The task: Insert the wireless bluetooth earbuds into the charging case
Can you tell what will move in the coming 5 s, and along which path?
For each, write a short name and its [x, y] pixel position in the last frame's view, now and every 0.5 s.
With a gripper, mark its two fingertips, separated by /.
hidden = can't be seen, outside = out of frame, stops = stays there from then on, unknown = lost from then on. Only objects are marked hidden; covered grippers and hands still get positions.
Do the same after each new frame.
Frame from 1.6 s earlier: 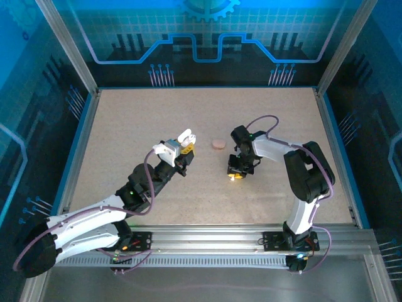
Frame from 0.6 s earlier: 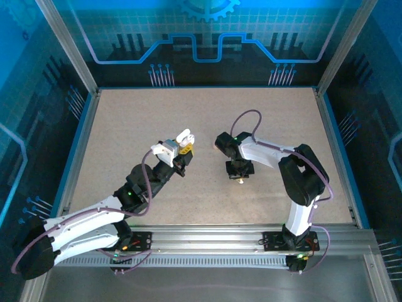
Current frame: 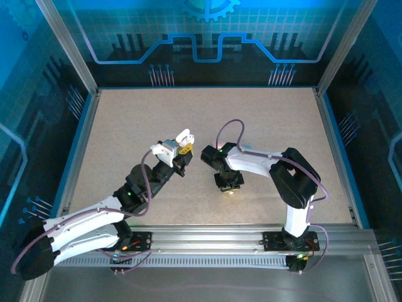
white earbud: [231, 192] [230, 193] [229, 194] [228, 195] [228, 195] [227, 195] [225, 197] stops
robot's right gripper: [229, 190]/[234, 189] [224, 192]/[232, 191] [224, 195]/[233, 196] [222, 187]/[229, 189] [222, 184]/[230, 185] [223, 191]/[230, 192] [216, 188]/[223, 188] [222, 192]/[231, 192] [222, 194]/[230, 195] [222, 194]/[229, 195] [223, 189]/[228, 189]

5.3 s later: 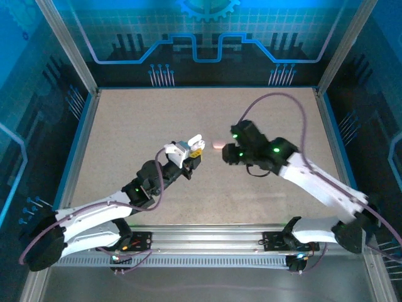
white charging case: [197, 143] [208, 142] [216, 141] [217, 140] [217, 140] [218, 140] [219, 144] [219, 148] [217, 153] [210, 161] [212, 166]
robot's left gripper: [196, 145]/[201, 149] [213, 143]/[218, 147] [217, 140]/[222, 144] [217, 138]/[222, 142] [218, 139]/[223, 142] [218, 138]/[223, 142] [219, 146]/[224, 151] [219, 148]/[223, 154] [218, 147]/[222, 153] [208, 156]/[212, 160] [218, 169]/[222, 170]
robot's right gripper: [226, 154]/[232, 154] [221, 128]/[227, 127] [215, 132]/[221, 131] [213, 135]/[218, 134] [213, 136]/[219, 135] [213, 136]/[221, 134] [226, 113]/[237, 113] [215, 135]/[224, 134] [221, 140]/[230, 139] [250, 145]/[259, 149] [250, 149]/[258, 154]

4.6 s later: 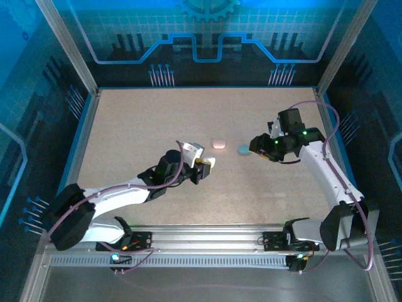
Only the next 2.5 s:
white charging case: [209, 162] [213, 167] [218, 171] [222, 175] stops
robot's left gripper: [207, 161]/[211, 164] [219, 171]/[223, 172] [218, 175]/[223, 174] [203, 166]/[215, 167] [132, 148]/[155, 146] [128, 145]/[149, 145]
robot's right gripper: [251, 149]/[260, 154] [250, 149]/[258, 154] [255, 149]/[264, 154] [275, 140]/[291, 146] [266, 155]/[283, 153] [256, 147]/[276, 143]

